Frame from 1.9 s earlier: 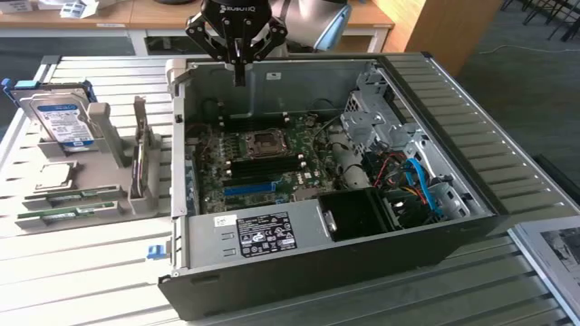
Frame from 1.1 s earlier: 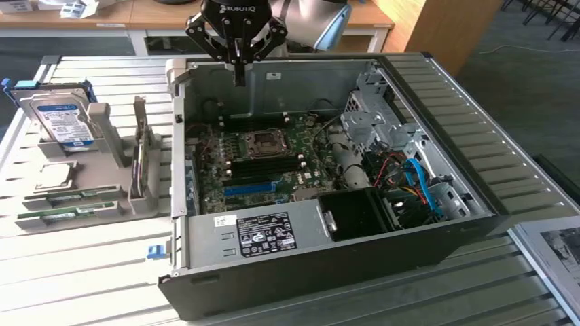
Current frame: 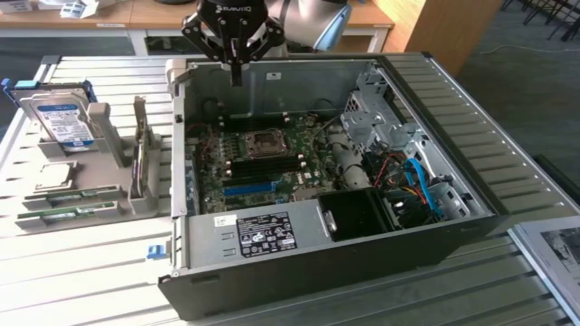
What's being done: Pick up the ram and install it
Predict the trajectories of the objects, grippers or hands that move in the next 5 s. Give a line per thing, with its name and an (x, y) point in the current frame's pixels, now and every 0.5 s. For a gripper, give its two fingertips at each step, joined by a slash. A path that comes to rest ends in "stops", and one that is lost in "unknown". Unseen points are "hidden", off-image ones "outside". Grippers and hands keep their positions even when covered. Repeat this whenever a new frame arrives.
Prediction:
black Robotiq gripper: (234, 85)/(239, 85) (231, 85)/(236, 85) (228, 85)/(233, 85) (225, 85)/(230, 85) (220, 86)/(226, 86) (215, 86)/(220, 86) (209, 86)/(215, 86) (204, 86)/(209, 86) (199, 86)/(205, 86) (195, 87)/(200, 87) (190, 87)/(196, 87)

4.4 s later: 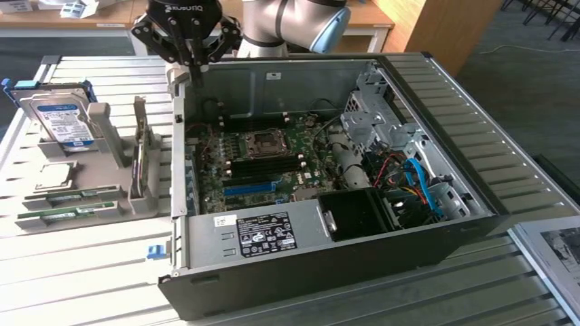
black Robotiq gripper: (196, 87)/(201, 87) (191, 87)/(197, 87) (187, 87)/(192, 87) (182, 88)/(188, 88) (178, 88)/(184, 88) (175, 89)/(180, 89) (171, 89)/(177, 89) (168, 90)/(173, 90) (164, 90)/(169, 90) (159, 90)/(165, 90) (155, 91)/(160, 91)

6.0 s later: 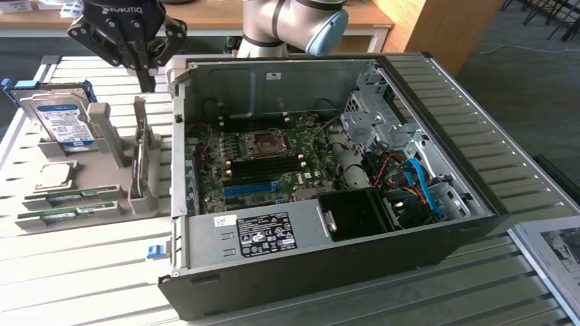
black Robotiq gripper: (145, 91)/(150, 91) (140, 92)/(145, 92) (134, 92)/(140, 92) (128, 93)/(134, 92) (122, 93)/(127, 93) (115, 93)/(121, 93) (109, 94)/(114, 94) (102, 94)/(108, 94) (96, 95)/(101, 95) (89, 95)/(94, 95) (82, 96)/(87, 96)

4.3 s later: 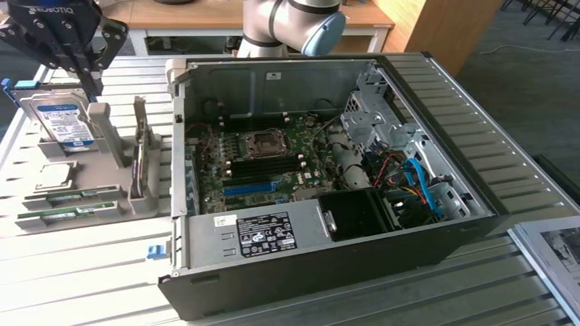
black Robotiq gripper: (92, 95)/(97, 95) (84, 96)/(90, 96) (77, 96)/(83, 96) (70, 96)/(76, 96) (63, 97)/(68, 97) (55, 97)/(61, 97) (48, 98)/(53, 98) (40, 99)/(45, 99) (34, 99)/(40, 99) (30, 100)/(35, 99) (25, 100)/(31, 99)

